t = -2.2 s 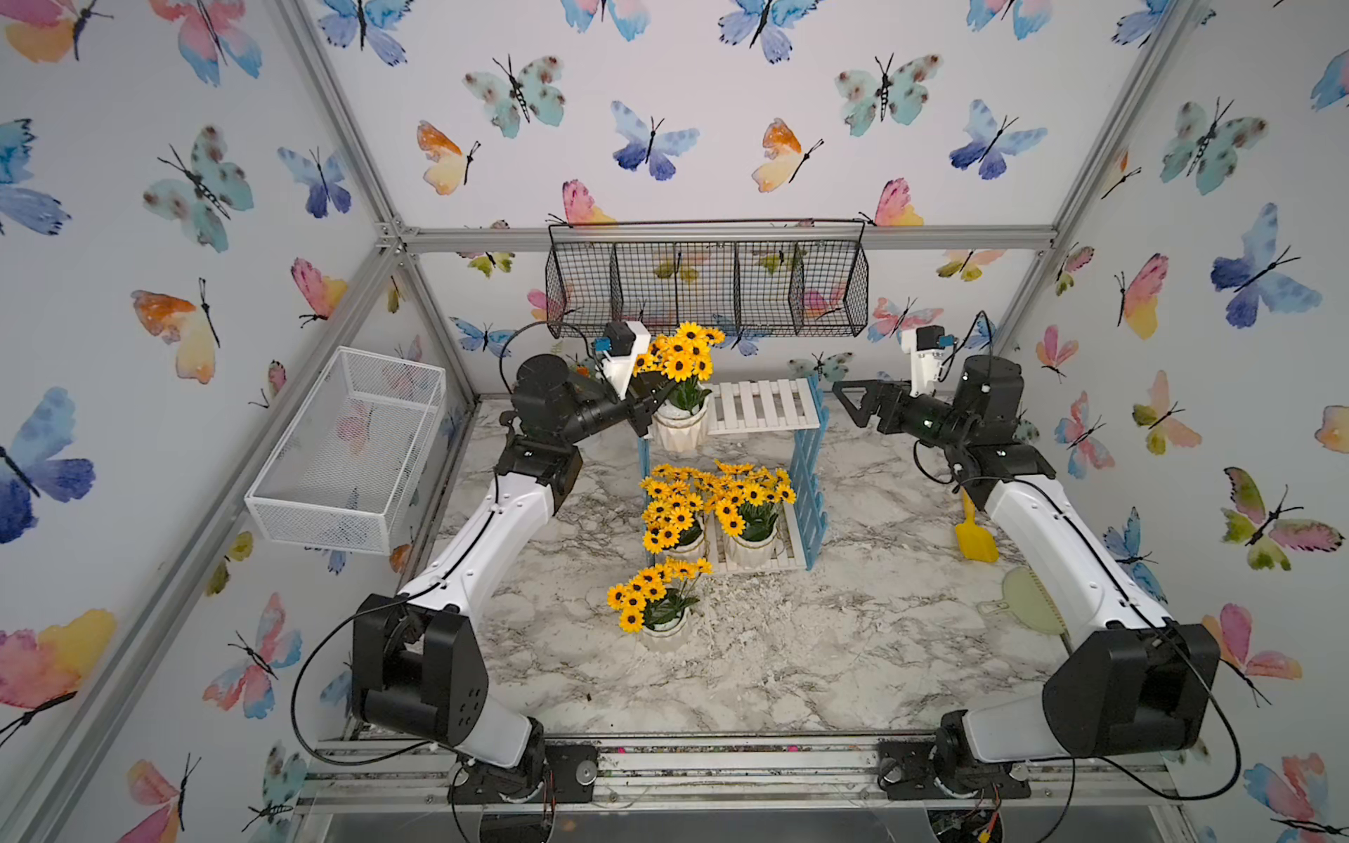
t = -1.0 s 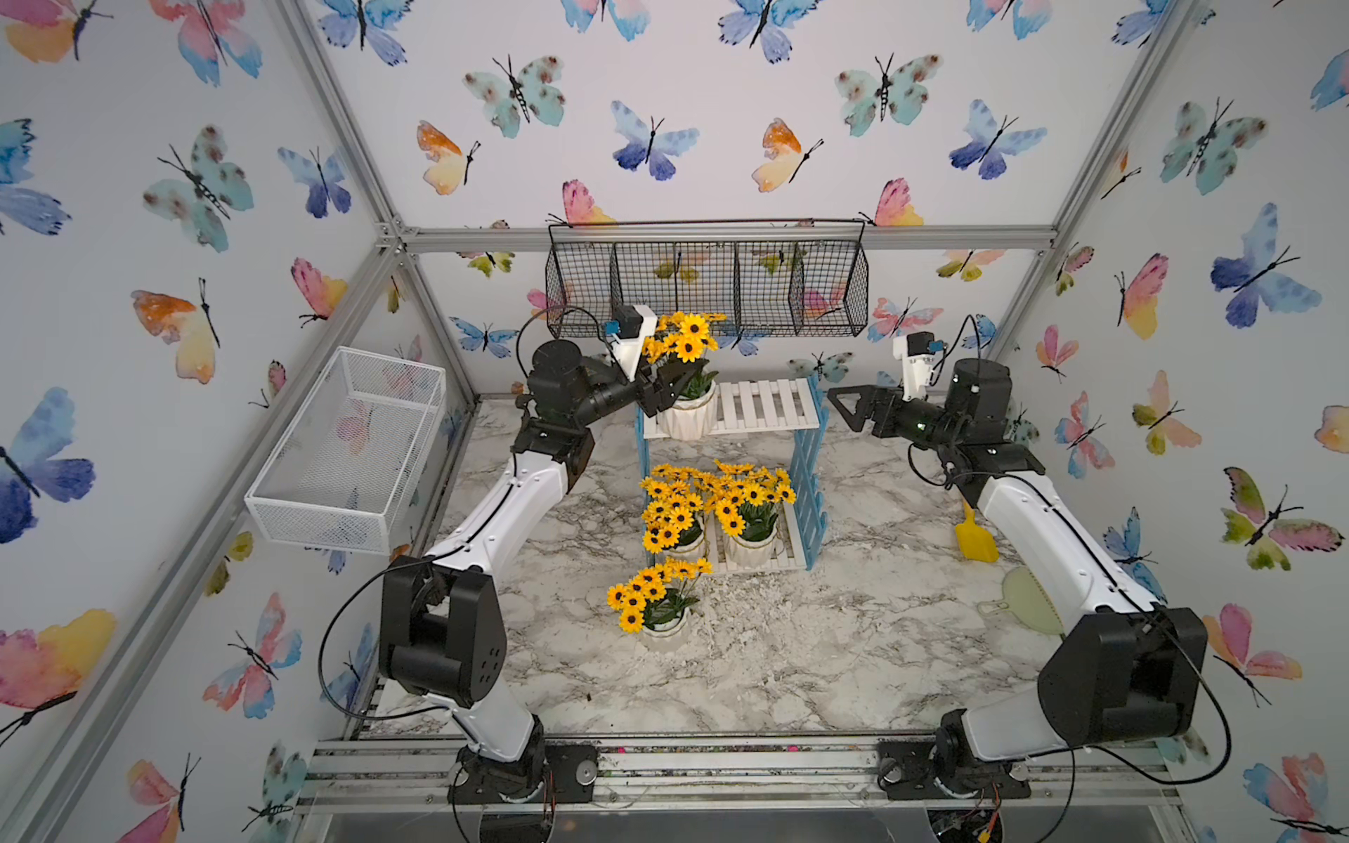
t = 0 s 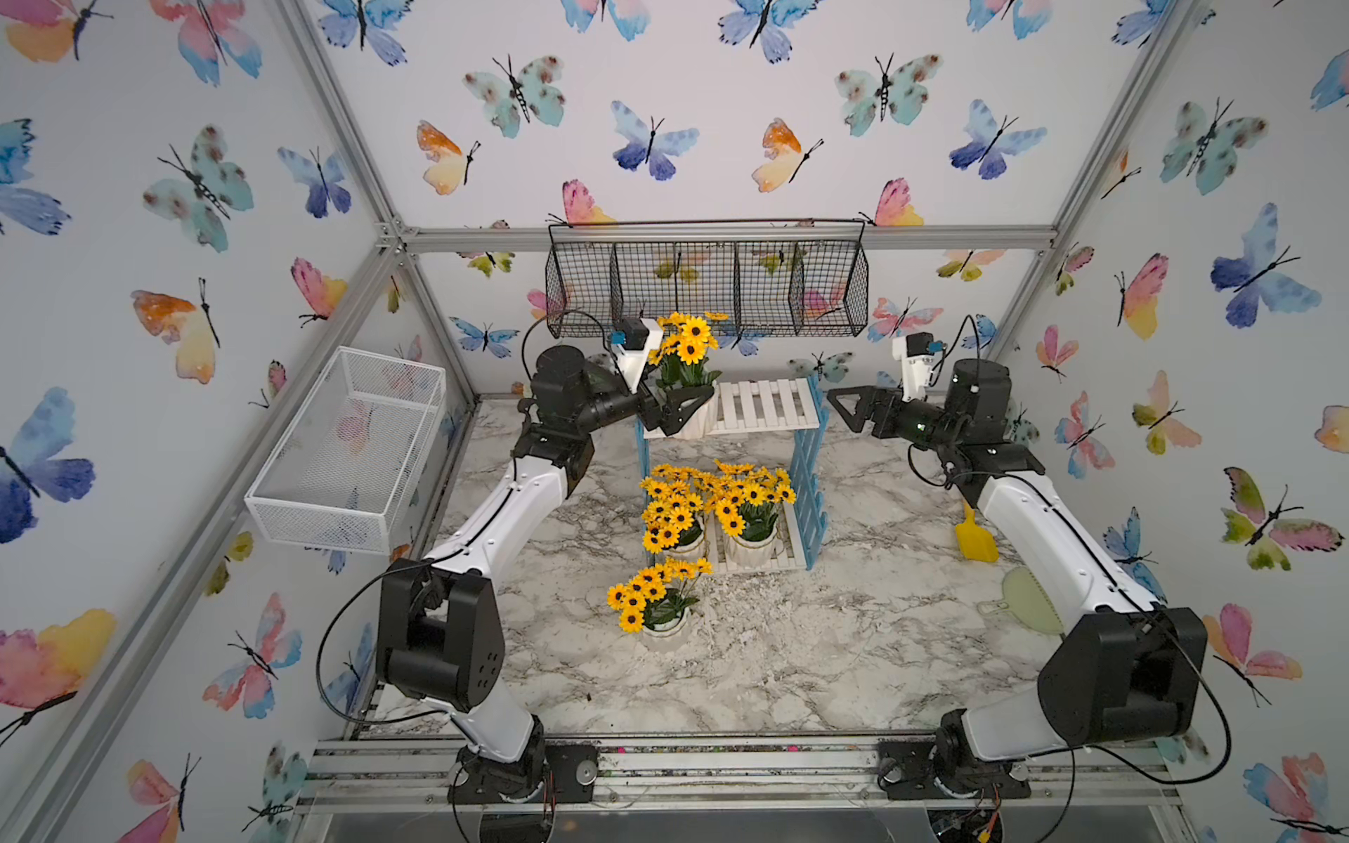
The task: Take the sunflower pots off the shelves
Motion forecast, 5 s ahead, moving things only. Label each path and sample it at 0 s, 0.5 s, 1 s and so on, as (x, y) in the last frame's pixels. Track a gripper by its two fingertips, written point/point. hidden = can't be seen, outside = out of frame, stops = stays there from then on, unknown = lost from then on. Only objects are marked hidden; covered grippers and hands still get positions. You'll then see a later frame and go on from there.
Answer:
robot's left gripper: (679, 348)/(711, 388) (682, 361)/(712, 401) (689, 365)/(719, 406) stops

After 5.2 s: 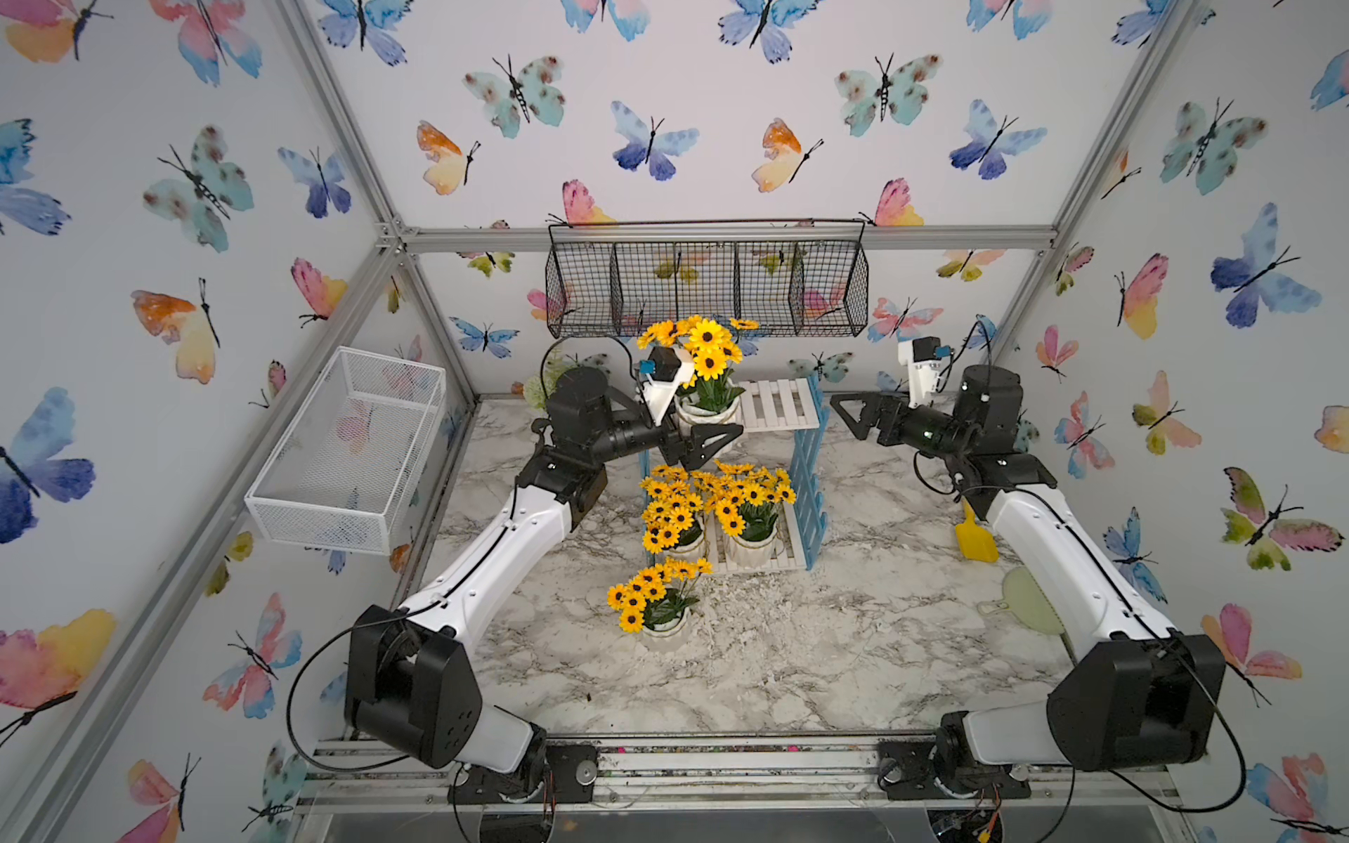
sunflower pot: (702, 375) (755, 452) (792, 508) (822, 546) (833, 566) (831, 574) (832, 580) stops
robot's left gripper: (712, 382)/(739, 425) (760, 449)/(782, 501) (800, 520)/(818, 574) (828, 552)/(850, 604) (825, 576)/(849, 624) (825, 585)/(848, 630) (828, 589)/(850, 632) stops
robot's right gripper: (832, 398)/(863, 397) (849, 410)/(887, 413) (882, 422)/(928, 435) (903, 440)/(951, 458) (904, 451)/(953, 469) (902, 460)/(951, 477) stops

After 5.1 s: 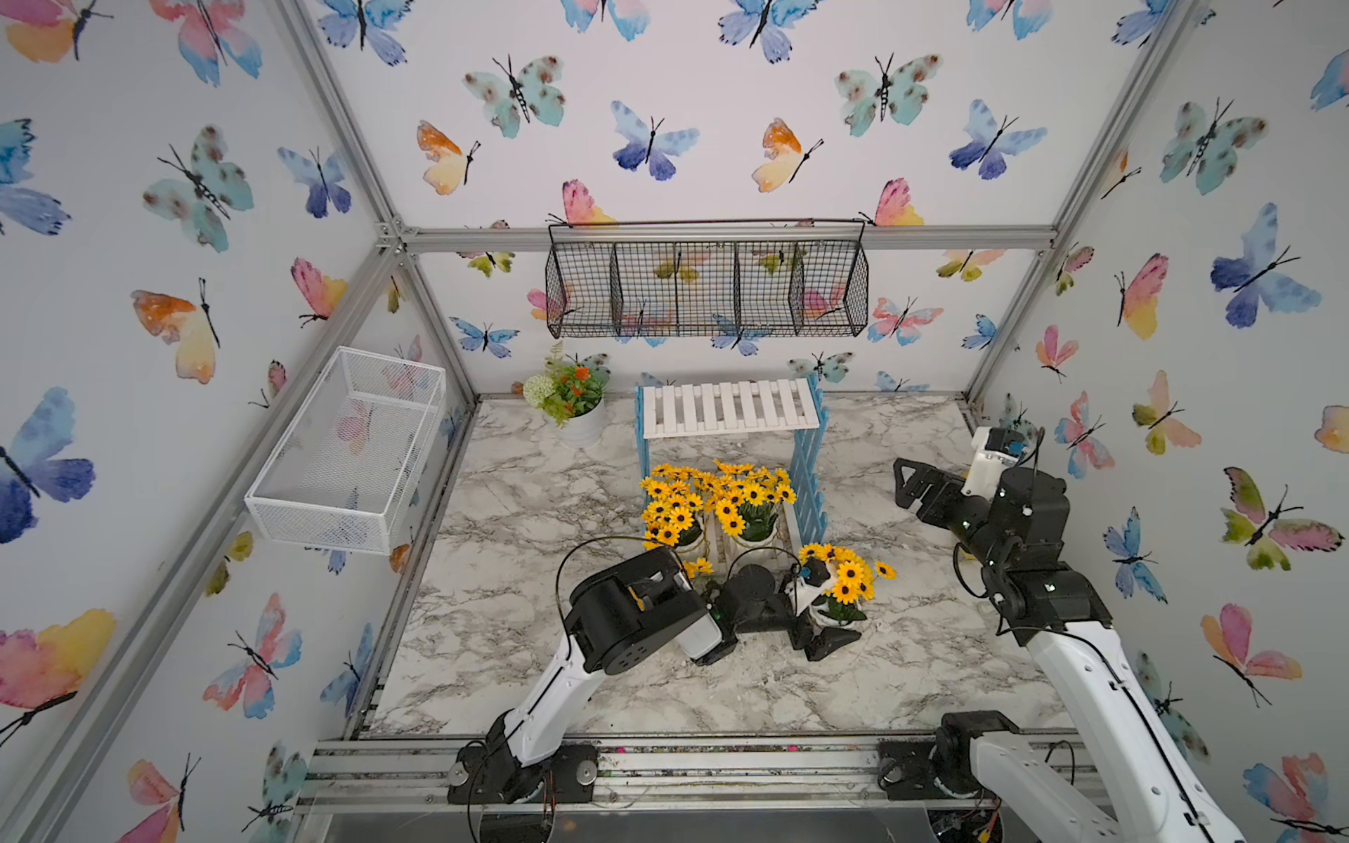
robot's left gripper: (836, 583)/(858, 633) (834, 583)/(855, 635) (845, 572)/(865, 628) (855, 545)/(877, 607) (827, 470)/(865, 533) (704, 374)/(762, 411) (594, 374)/(658, 382) (553, 419)/(613, 417) (537, 420)/(595, 416) stops
robot's right gripper: (899, 462)/(947, 478) (896, 463)/(943, 478) (890, 464)/(937, 477) (893, 436)/(943, 442) (867, 451)/(910, 449) (783, 485)/(819, 465) (735, 542)/(768, 514) (729, 563)/(756, 539) (729, 564)/(754, 543) (733, 548)/(756, 530) (729, 545)/(750, 528)

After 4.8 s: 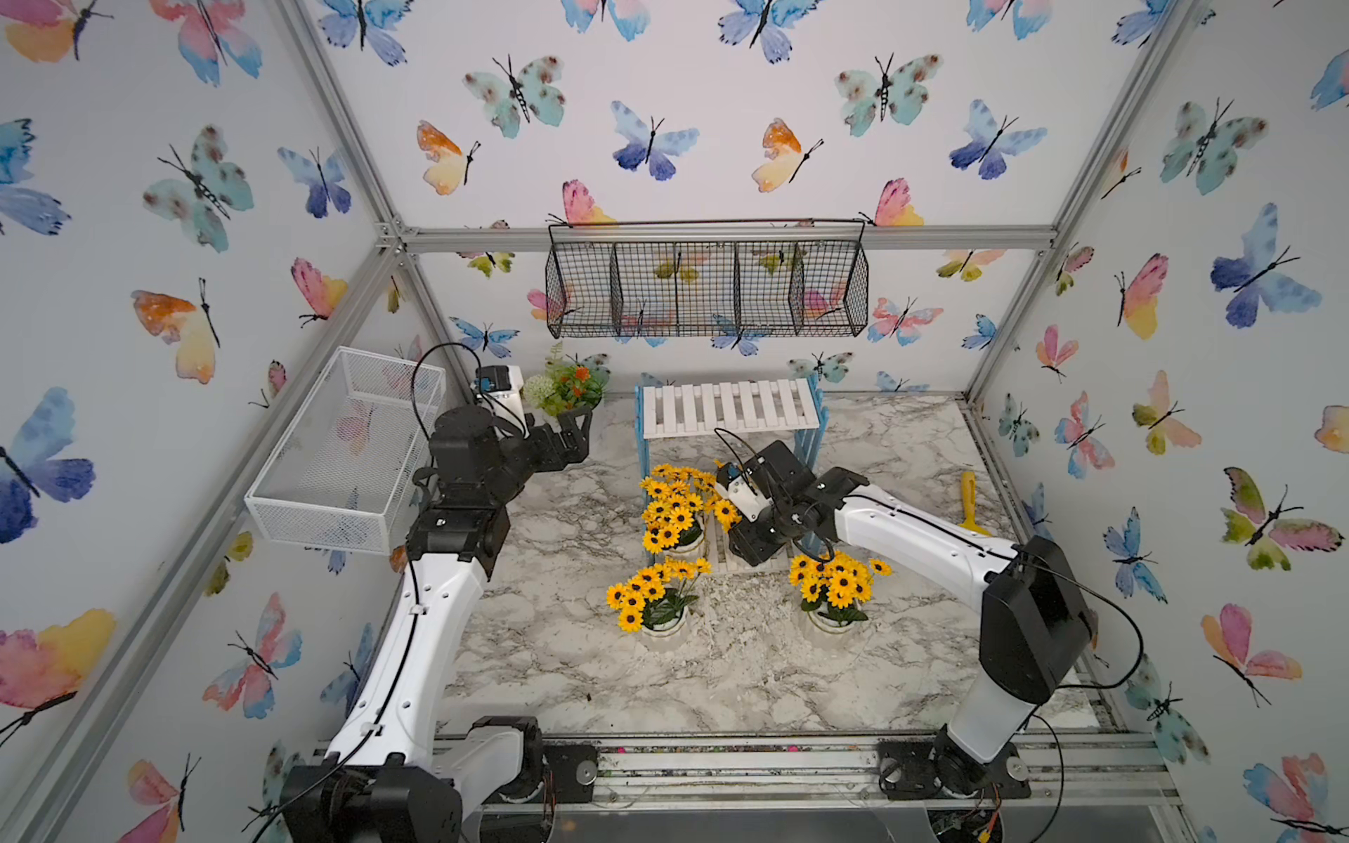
sunflower pot: (750, 512) (748, 512) (748, 512) (747, 512) (747, 515) (743, 531) (737, 558) (733, 577) stops
robot's right gripper: (731, 547)/(753, 529) (730, 543)/(747, 528) (733, 540)/(745, 530) (736, 537)/(742, 533) (738, 537)/(741, 534) (733, 549)/(736, 546) (727, 583)/(730, 580) (724, 605)/(728, 602) (719, 613)/(722, 610) (715, 616)/(722, 610) (709, 623)/(725, 608)

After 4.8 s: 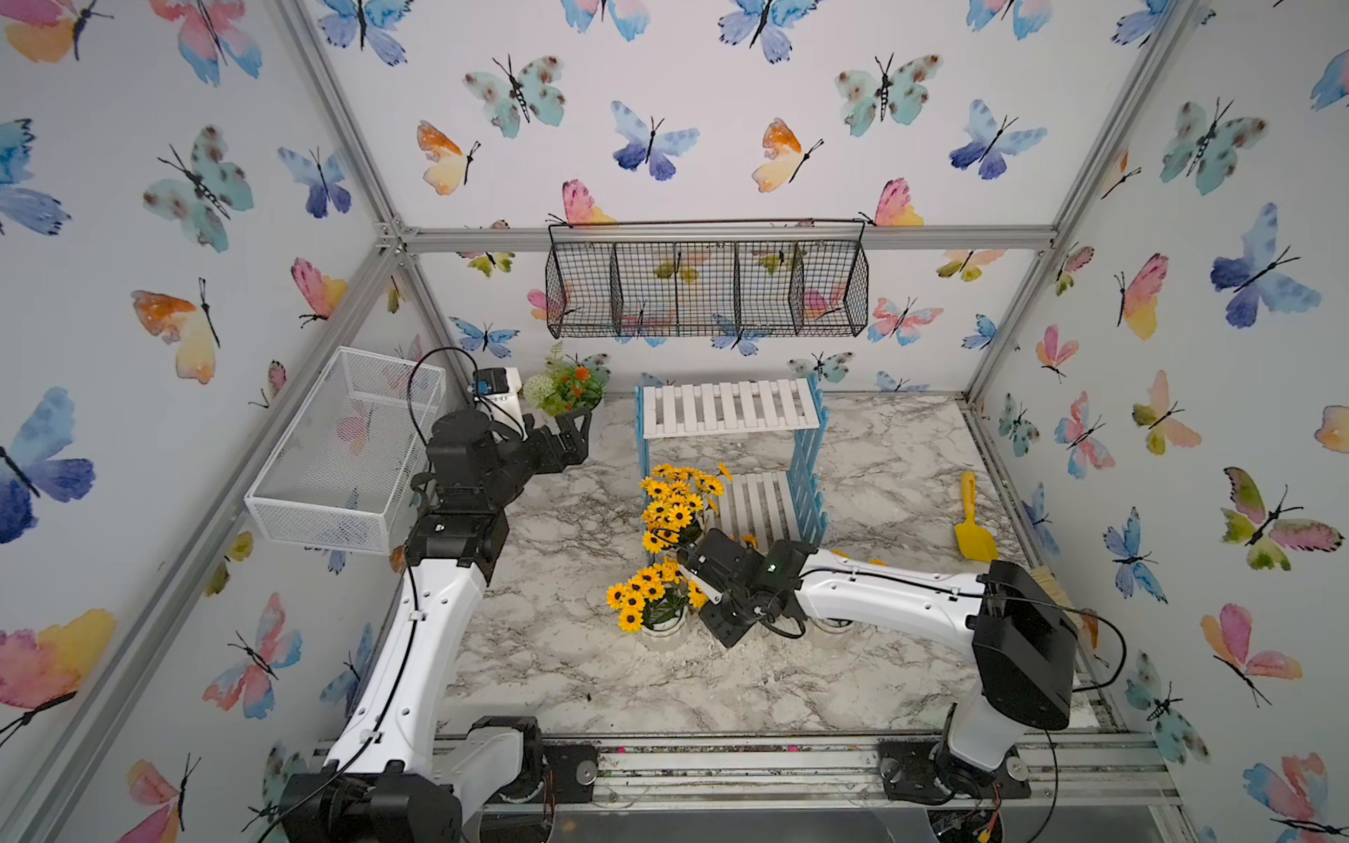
robot's left gripper: (534, 417)/(588, 411) (534, 417)/(588, 411) (536, 417)/(590, 412) (553, 404)/(603, 403) (557, 387)/(607, 388) stops
robot's right gripper: (711, 621)/(723, 609) (696, 608)/(722, 584) (733, 524)/(772, 504) (725, 514)/(758, 497) (713, 521)/(743, 508) (704, 516)/(735, 507) (696, 517)/(727, 509) (687, 517)/(717, 509) (683, 513)/(708, 505) (686, 516)/(705, 510) (694, 509)/(699, 508)

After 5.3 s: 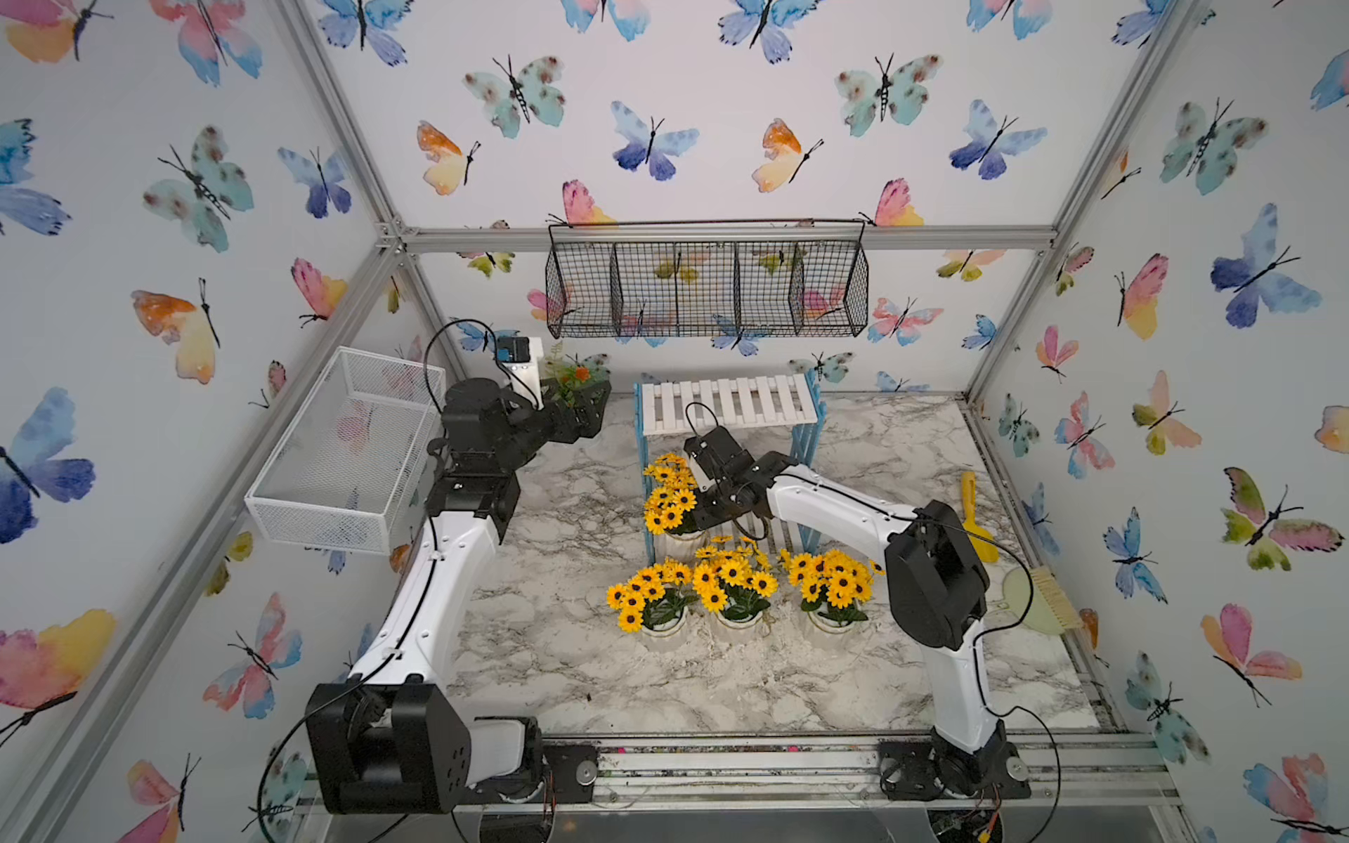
sunflower pot: (679, 502) (683, 502) (691, 504) (703, 512) (713, 514) (726, 504) (774, 463) (845, 434) (888, 447) (872, 481) (860, 502)
robot's right gripper: (695, 508)/(700, 506) (704, 505)/(708, 503) (715, 506)/(720, 504) (723, 515)/(728, 513) (731, 515)/(735, 513) (744, 507)/(749, 505) (785, 467)/(790, 465) (877, 435)/(883, 434) (915, 467)/(921, 467) (893, 492)/(898, 492) (877, 512)/(882, 513)

